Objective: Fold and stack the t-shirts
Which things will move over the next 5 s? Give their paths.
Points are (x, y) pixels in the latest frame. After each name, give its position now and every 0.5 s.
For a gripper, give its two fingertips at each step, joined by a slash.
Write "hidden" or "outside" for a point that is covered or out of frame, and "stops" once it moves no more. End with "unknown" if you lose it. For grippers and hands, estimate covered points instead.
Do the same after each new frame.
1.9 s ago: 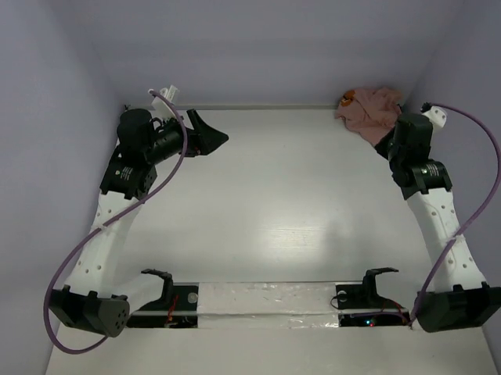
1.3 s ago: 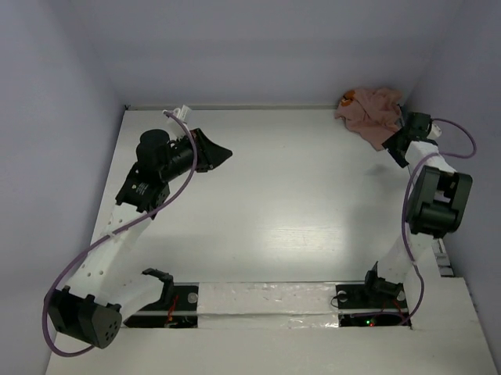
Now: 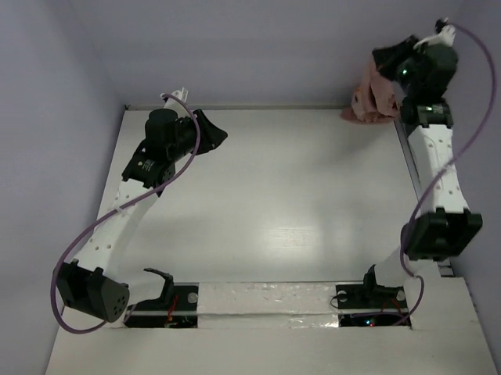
pink t-shirt with pixel-art print: (373, 95) (356, 159) (285, 180) (279, 144) (278, 139) (278, 139) (281, 120) (308, 131) (280, 88) (262, 129) (261, 173)
robot's left gripper: (219, 135)/(226, 133) (226, 139)/(236, 137) (222, 152)/(232, 150) (251, 176)/(262, 177) (273, 183)/(289, 187) (285, 183)/(287, 184) (205, 99)/(207, 98) (139, 73)/(141, 72) (165, 51)/(166, 50) (162, 71)/(166, 67) (179, 158)/(196, 150)
robot's right gripper: (378, 51)/(378, 51) outside (301, 44)/(301, 44) (315, 57)/(315, 57) (317, 66)/(317, 66) (318, 68)/(318, 68) (354, 31)/(354, 31) outside (365, 12)/(365, 12) (342, 154)/(342, 154) (326, 205)/(338, 210)

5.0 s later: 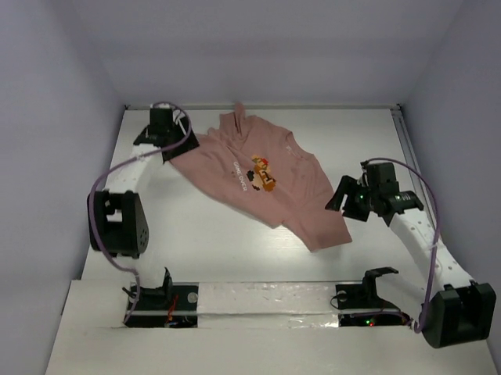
pink t-shirt with pixel-art print: (261, 173) (261, 173) (263, 174) (266, 174) (248, 166) (239, 163) (237, 162) (237, 162) (237, 162) (243, 159) (248, 159)
robot's left gripper: (179, 152)/(196, 144) (174, 180)/(190, 170) (185, 160)/(191, 156) (190, 146)/(191, 145) (177, 99)/(179, 98) (170, 151)/(183, 141) (182, 168)/(195, 160) (182, 165)/(194, 158) (182, 165)/(194, 158) (179, 174)/(193, 165) (188, 151)/(191, 149)
robot's right gripper: (326, 207)/(341, 214) (319, 190)/(333, 196) (328, 201)/(343, 210) (334, 217)/(348, 226) (320, 208)/(326, 212) (289, 239)/(299, 243) (273, 244)/(280, 248) (280, 239)/(286, 243) (275, 242)/(276, 243) (306, 227)/(306, 227) (319, 224)/(319, 224)

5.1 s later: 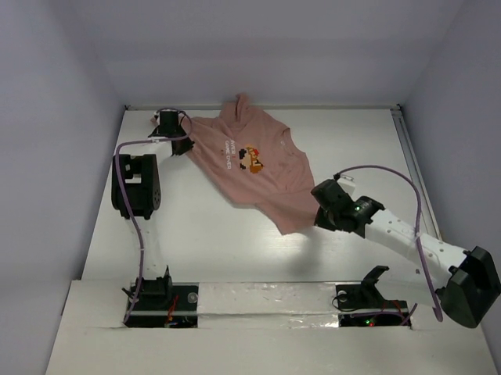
pink t-shirt with pixel-art print: (249, 159) (250, 155) (257, 169) (273, 188) (273, 188) (262, 125) (256, 150) (258, 163) stops
robot's left gripper: (189, 147)/(191, 146) (156, 82)/(158, 81) (181, 145)/(193, 141) (186, 173)/(201, 165) (194, 156)/(196, 155) (166, 44)/(168, 43) (132, 6)/(134, 5) (176, 110)/(183, 104) (194, 158)/(202, 153) (217, 199)/(224, 195) (218, 197)/(219, 196)
robot's right gripper: (320, 220)/(320, 220) (327, 180)/(327, 180) (339, 124)/(339, 124) (326, 156)/(326, 156) (325, 158)/(325, 158) (377, 91)/(377, 91) (430, 59)/(430, 59) (346, 121)/(346, 121) (335, 145)/(335, 145) (331, 151)/(331, 151) (331, 152)/(331, 152)

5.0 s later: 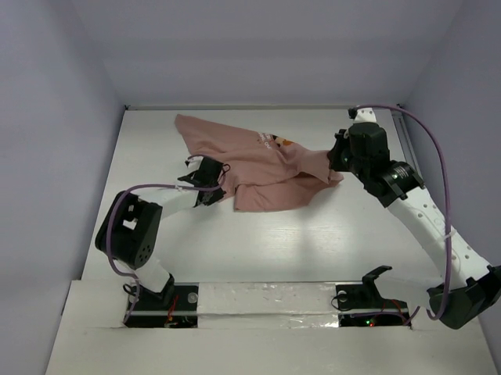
pink t-shirt with pixel-art print: (259, 166) (241, 172) (241, 172) (241, 172) (241, 172) (253, 160) (267, 129) (247, 105) (276, 92) (270, 95) (262, 144)
robot's left gripper: (216, 197)/(218, 196) (165, 192)/(173, 185) (182, 200)/(188, 193) (176, 196)/(181, 188) (177, 189)/(180, 186) (174, 161)/(175, 159) (84, 19)/(86, 17) (107, 23)/(109, 21) (153, 43)/(154, 41) (137, 39)/(139, 37) (163, 180)/(165, 179)
robot's right gripper: (331, 152)/(331, 152) (325, 172)/(325, 172) (323, 175)/(323, 175) (323, 176)/(323, 176) (323, 176)/(323, 176) (329, 169)/(329, 169) (452, 42)/(452, 42) outside (394, 6)/(394, 6) (406, 16)/(406, 16) (342, 205)/(342, 205)

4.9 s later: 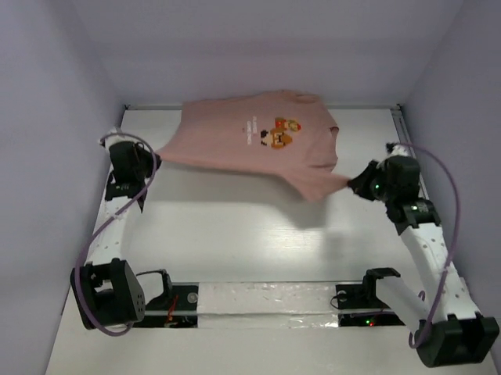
pink t-shirt with pixel-art print: (262, 139) (263, 165) (261, 159) (260, 151) stops
robot's left gripper: (156, 157)/(158, 155) (169, 205)/(171, 203) (163, 192)/(165, 190) (166, 176)/(167, 175) (167, 167)/(170, 163) (161, 171)/(168, 163) (165, 192)/(172, 185) (167, 186)/(169, 184) stops
robot's right gripper: (349, 181)/(349, 181) (337, 226)/(337, 226) (341, 200)/(341, 200) (335, 141)/(335, 141) (323, 135)/(332, 139) (339, 167)/(339, 167) (333, 172)/(338, 174) (333, 173)/(336, 174) (335, 168)/(335, 168) (343, 166)/(343, 166) (340, 163)/(348, 167)

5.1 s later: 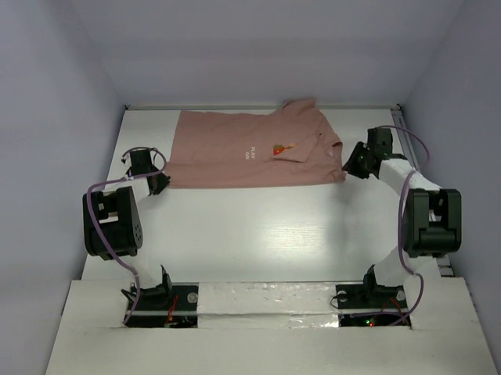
pink t-shirt with pixel-art print: (259, 148) (259, 148) (259, 148) (262, 158) (275, 181) stops
robot's left gripper: (165, 185)/(166, 183) (165, 185)/(166, 184) (165, 185)/(166, 184) (164, 197)/(166, 196) (169, 225)/(175, 217) (175, 188)/(177, 186) (197, 196)/(199, 195) (194, 199)/(196, 198) stops
robot's right gripper: (343, 168)/(348, 171) (340, 179)/(346, 183) (344, 177)/(344, 178) (356, 191)/(356, 191) (368, 215)/(370, 218) (349, 195)/(349, 195) (322, 195)/(326, 198) (323, 196)/(326, 199) (321, 199)/(321, 199) (312, 172)/(312, 172) (292, 164)/(297, 166)

